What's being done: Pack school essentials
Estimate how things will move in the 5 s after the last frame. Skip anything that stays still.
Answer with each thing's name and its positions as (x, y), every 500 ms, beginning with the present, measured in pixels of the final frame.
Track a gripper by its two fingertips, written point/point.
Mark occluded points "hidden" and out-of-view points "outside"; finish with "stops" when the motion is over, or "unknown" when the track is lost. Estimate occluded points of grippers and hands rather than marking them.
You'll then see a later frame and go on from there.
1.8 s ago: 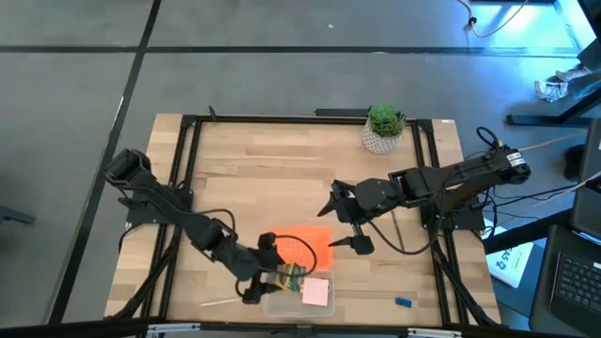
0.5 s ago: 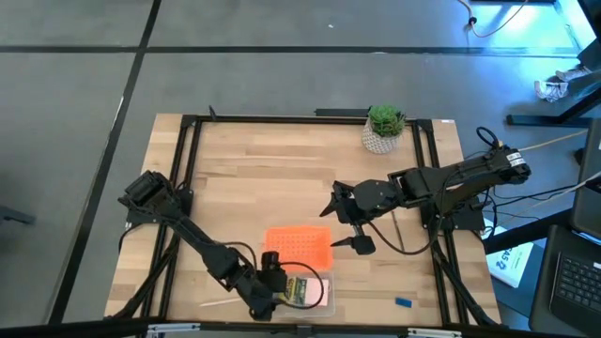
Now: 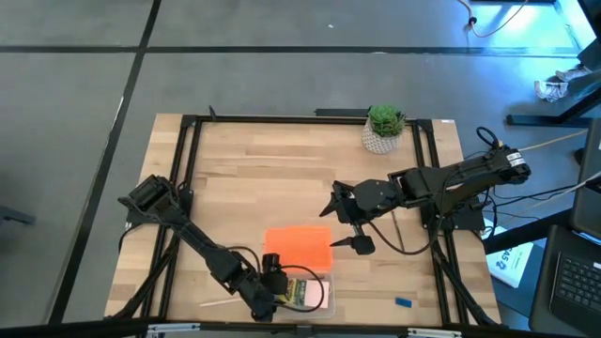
robot's left gripper: (287, 282)/(285, 302) (287, 279)/(284, 304) (286, 273)/(283, 302) (264, 254)/(261, 283) (231, 271)/(230, 300) (217, 284)/(215, 314) (215, 285)/(214, 314) (217, 283)/(216, 310) (217, 283)/(217, 310) stops

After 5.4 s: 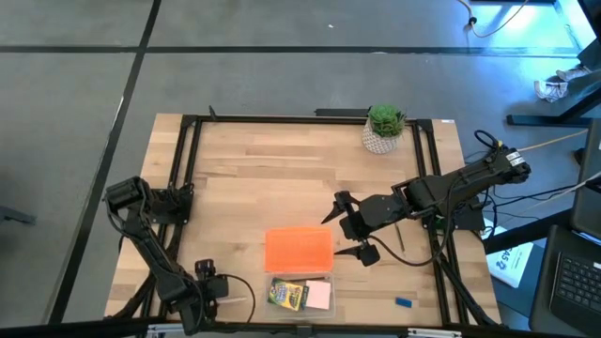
pale pink pen: (223, 301) (224, 299) (224, 296) (224, 294) (225, 291) (227, 289) (229, 285) (232, 283) (239, 282) (259, 284) (279, 292)
robot's left gripper: (217, 281)/(218, 303) (217, 281)/(218, 299) (217, 284)/(217, 296) (217, 286)/(217, 293) (217, 289)/(217, 290) (218, 289)/(218, 290) (222, 285)/(222, 286) (224, 284)/(224, 284) (230, 281)/(230, 282) (252, 285)/(252, 286) (275, 291)/(275, 292)

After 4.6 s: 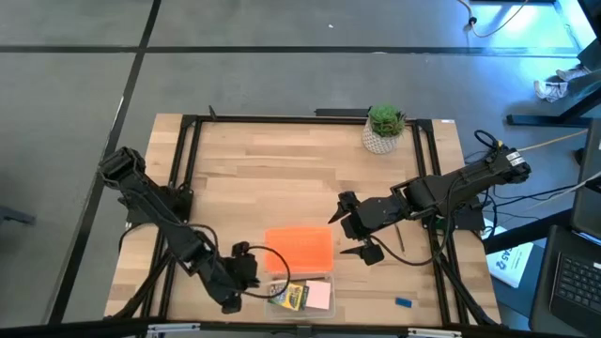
pale pink pen: (264, 284) (281, 294) (286, 303) (287, 308) (288, 309) (289, 313) (290, 316) (298, 309) (303, 306) stops
robot's left gripper: (257, 285)/(257, 286) (277, 294)/(277, 295) (284, 302)/(283, 302) (284, 305)/(283, 306) (283, 306)/(283, 307) (282, 305)/(282, 307) (283, 303)/(283, 308) (285, 300)/(284, 307) (277, 276)/(276, 282) (281, 245)/(280, 251) (280, 237)/(279, 243)

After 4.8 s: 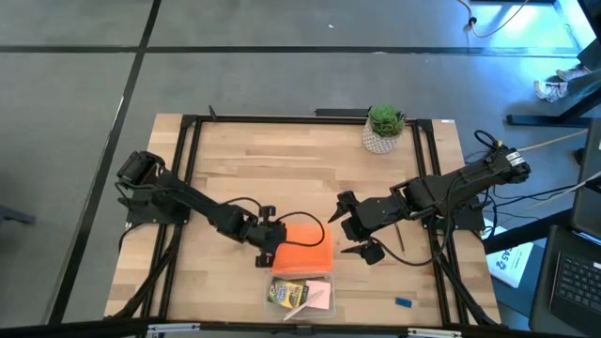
yellow and green crayon box: (288, 294) (286, 288) (285, 282) (285, 281) (285, 281) (285, 280) (288, 274) (291, 266) stops
pale pink pen: (303, 305) (302, 299) (300, 295) (300, 294) (300, 294) (300, 292) (303, 285) (307, 276) (309, 270) stops
clear pencil case with orange lid: (299, 271) (299, 266) (300, 262) (300, 261) (300, 261) (300, 259) (300, 253) (301, 245) (301, 240) stops
pink sticky note pad: (317, 295) (316, 291) (315, 287) (315, 285) (315, 285) (315, 283) (317, 275) (319, 266) (320, 260) stops
dark pencil: (303, 280) (302, 275) (301, 270) (301, 269) (301, 269) (301, 267) (302, 260) (304, 253) (304, 247) stops
robot's left gripper: (281, 238)/(281, 244) (282, 228)/(282, 234) (283, 219)/(284, 225) (278, 223)/(278, 229) (269, 233)/(269, 239) (268, 235)/(268, 242) (268, 235)/(268, 242) (268, 235)/(268, 242) (268, 237)/(267, 244) stops
robot's right gripper: (341, 252)/(329, 224) (342, 252)/(329, 224) (342, 252)/(329, 224) (340, 260)/(325, 234) (321, 257)/(313, 233) (319, 252)/(315, 229) (315, 239)/(313, 216) (313, 227)/(313, 204) (314, 229)/(315, 204) (346, 217)/(362, 197) (353, 219)/(373, 205)

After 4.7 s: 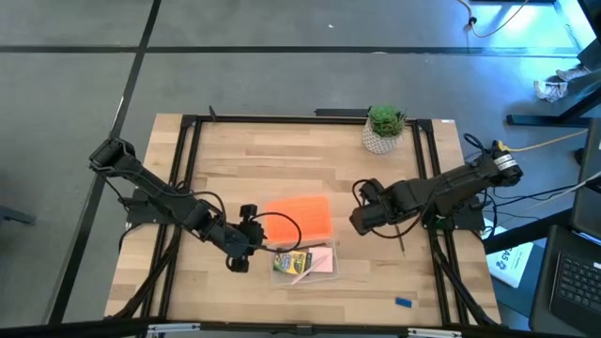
gray pen with orange end: (397, 228) (397, 228) (397, 228) (397, 228) (397, 228) (397, 228) (396, 228) (381, 223) stops
robot's left gripper: (267, 240)/(266, 246) (267, 240)/(266, 246) (267, 240)/(266, 246) (267, 240)/(266, 246) (267, 239)/(266, 246) (267, 240)/(266, 246) (268, 240)/(267, 246) (268, 240)/(267, 246) (268, 240)/(267, 246) (270, 231)/(270, 238) (272, 225)/(272, 232)
robot's right gripper: (361, 217)/(382, 203) (349, 219)/(369, 206) (341, 219)/(360, 205) (359, 221)/(380, 208) (374, 224)/(394, 213) (379, 224)/(398, 211) (378, 224)/(394, 210) (376, 226)/(391, 212) (371, 224)/(388, 211) (358, 211)/(379, 202) (370, 208)/(393, 212)

